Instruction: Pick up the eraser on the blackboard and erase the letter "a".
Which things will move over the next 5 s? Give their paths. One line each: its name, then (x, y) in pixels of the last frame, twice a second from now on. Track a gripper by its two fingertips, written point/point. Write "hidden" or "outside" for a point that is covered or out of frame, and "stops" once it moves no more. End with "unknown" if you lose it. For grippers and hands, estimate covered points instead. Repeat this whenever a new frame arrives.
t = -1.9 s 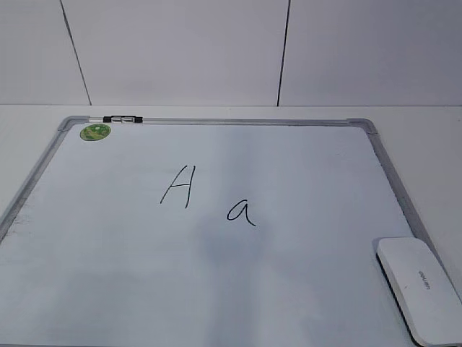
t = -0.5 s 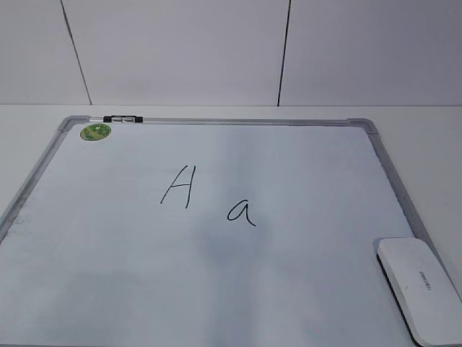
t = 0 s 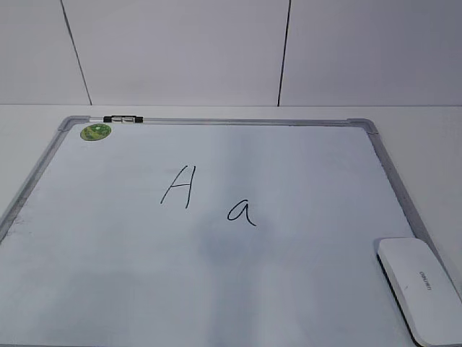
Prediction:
robot's right gripper: outside outside outside outside outside (420, 290)/outside (421, 305)/outside (409, 287)/outside (400, 287)/(454, 283) (394, 289)/(447, 285) (396, 294)/(443, 290)

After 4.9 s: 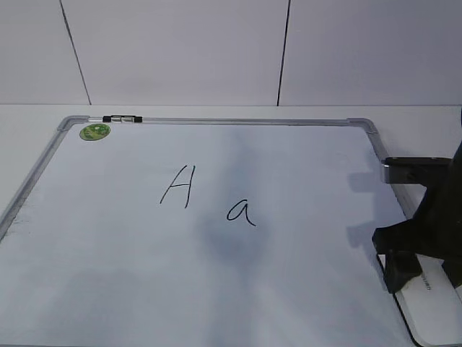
white board eraser: (423, 291) (423, 291) (423, 291) (428, 279) (421, 220) (412, 190) (408, 186) (410, 186) (404, 186) stops
robot's left gripper: outside outside outside outside outside outside outside outside/(7, 159) (14, 174)/(33, 175) (29, 158)/(46, 159) (27, 177)/(43, 177)
robot's right gripper: (394, 294)/(444, 290) (397, 293)/(441, 290) (397, 293)/(441, 289) (411, 298)/(456, 293) (390, 221)/(434, 219) (383, 181)/(427, 180) (380, 181)/(424, 181) (383, 181)/(427, 180) (376, 181)/(420, 182) (372, 181)/(416, 183) (372, 181)/(415, 183)

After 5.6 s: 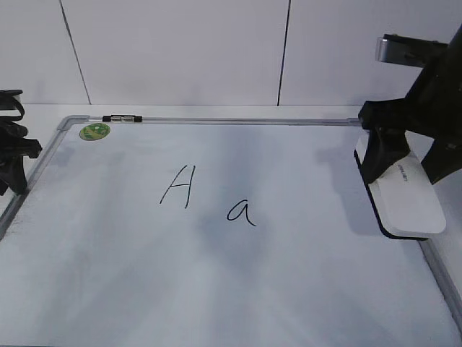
white board eraser: (400, 187) (400, 187) (394, 185) (378, 183) (357, 184) (312, 203) (292, 200) (285, 210) (278, 213) (262, 223) (251, 231)
robot's left gripper: (33, 177)/(49, 177) (36, 179)/(52, 179) (46, 182)/(48, 182) stops
robot's right gripper: (371, 181)/(415, 183) (371, 181)/(415, 183) (371, 181)/(415, 183) (370, 181)/(414, 183) (331, 179)/(371, 174) (291, 201)/(326, 193) (267, 198)/(302, 192) (263, 208)/(296, 202) (255, 216)/(287, 206) (239, 225)/(272, 213) (224, 236)/(257, 221)

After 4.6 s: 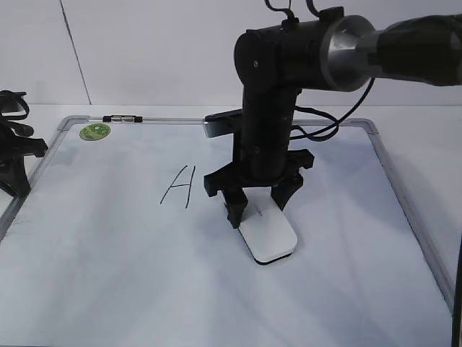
white board eraser: (261, 224) (250, 232) (268, 214) (298, 144) (328, 74) (367, 3) hidden hidden hidden (433, 205) (418, 195)
robot's right gripper: (236, 227)/(269, 215) (225, 235)/(258, 221) (248, 214)/(281, 206) (260, 183)/(292, 176) (267, 97)/(304, 93) outside outside outside (455, 154)/outside (411, 208)/(457, 202) (386, 195)/(426, 195)

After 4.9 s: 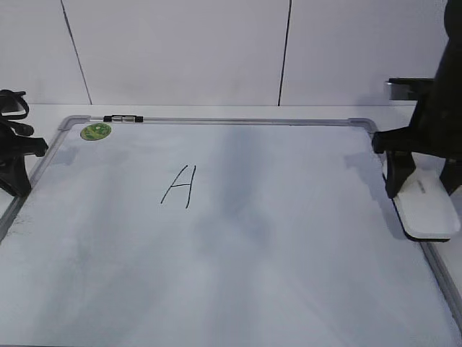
white board eraser: (420, 195) (405, 191) (391, 187) (392, 190) (391, 193) stops
robot's right gripper: (395, 196)/(437, 196) (368, 174)/(405, 173) (369, 185)/(405, 184) (370, 187)/(406, 186) (369, 193)/(404, 192) (368, 194)/(408, 191) (365, 174)/(407, 172) (380, 124)/(422, 122) (379, 107)/(422, 108) stops

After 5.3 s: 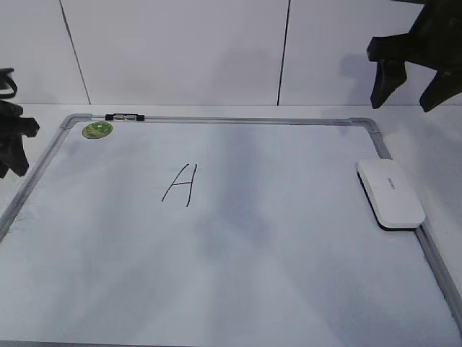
robot's left gripper: (33, 160)/(50, 159) outside/(7, 70) outside outside outside outside outside outside outside outside outside
robot's right gripper: (377, 107)/(421, 108) (404, 55)/(453, 58) outside outside outside outside outside outside outside outside outside

